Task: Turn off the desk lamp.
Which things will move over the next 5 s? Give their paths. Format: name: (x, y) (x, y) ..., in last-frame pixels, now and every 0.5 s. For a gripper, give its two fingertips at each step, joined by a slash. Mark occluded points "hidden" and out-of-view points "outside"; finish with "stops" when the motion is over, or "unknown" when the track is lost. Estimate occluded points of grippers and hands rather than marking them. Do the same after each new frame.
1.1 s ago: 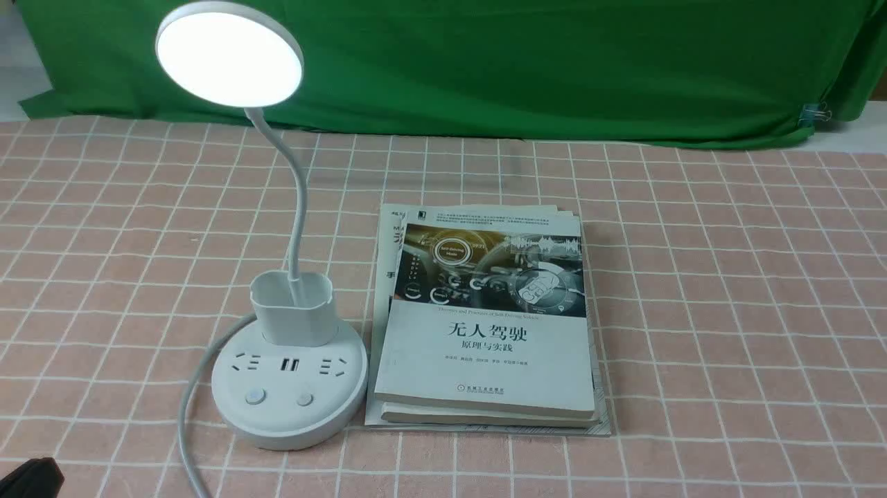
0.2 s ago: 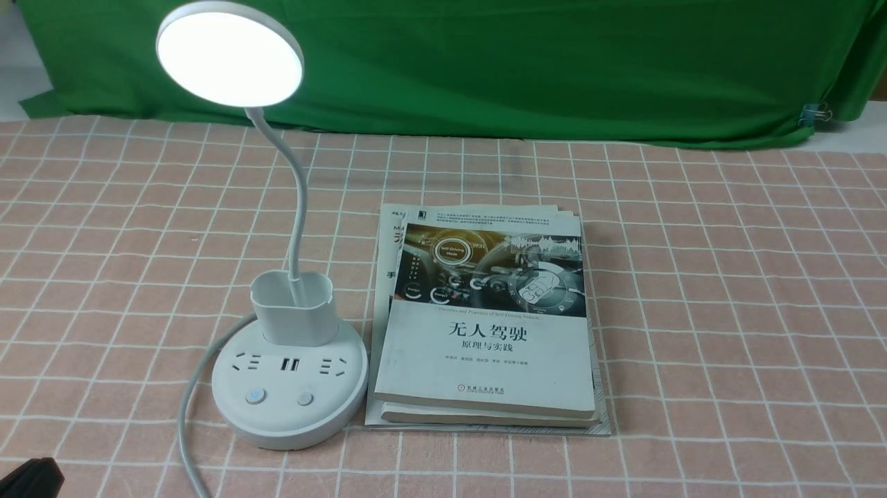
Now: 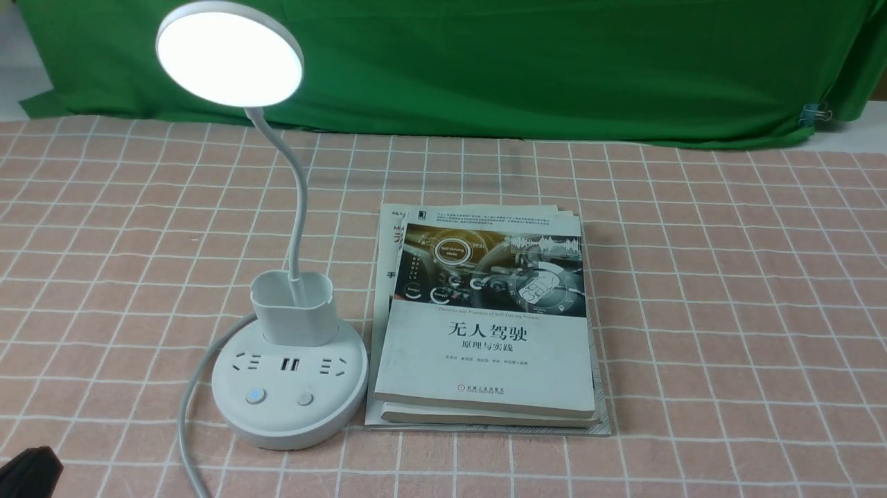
robot's left gripper: (34, 442)/(34, 442) outside outside (79, 406)/(80, 406) (257, 431)/(258, 431) (321, 377)/(322, 377) (322, 368)/(322, 368) (320, 368)/(320, 368) (317, 361)/(318, 362) (315, 364)/(316, 364) (249, 309)/(250, 309)

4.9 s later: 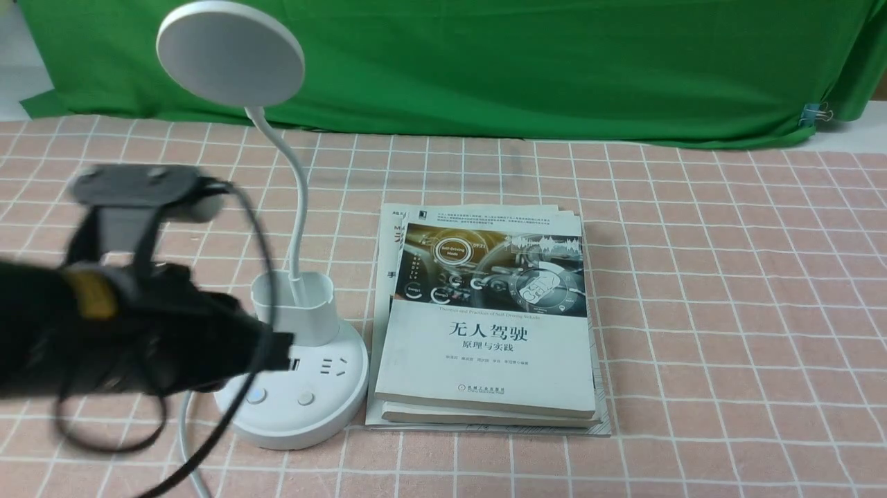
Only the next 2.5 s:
robot's left gripper: (270, 314)/(270, 314) (177, 364)/(177, 364) (130, 360)/(130, 361) (9, 437)/(9, 437) (20, 451)/(21, 451) (21, 451)/(21, 451)

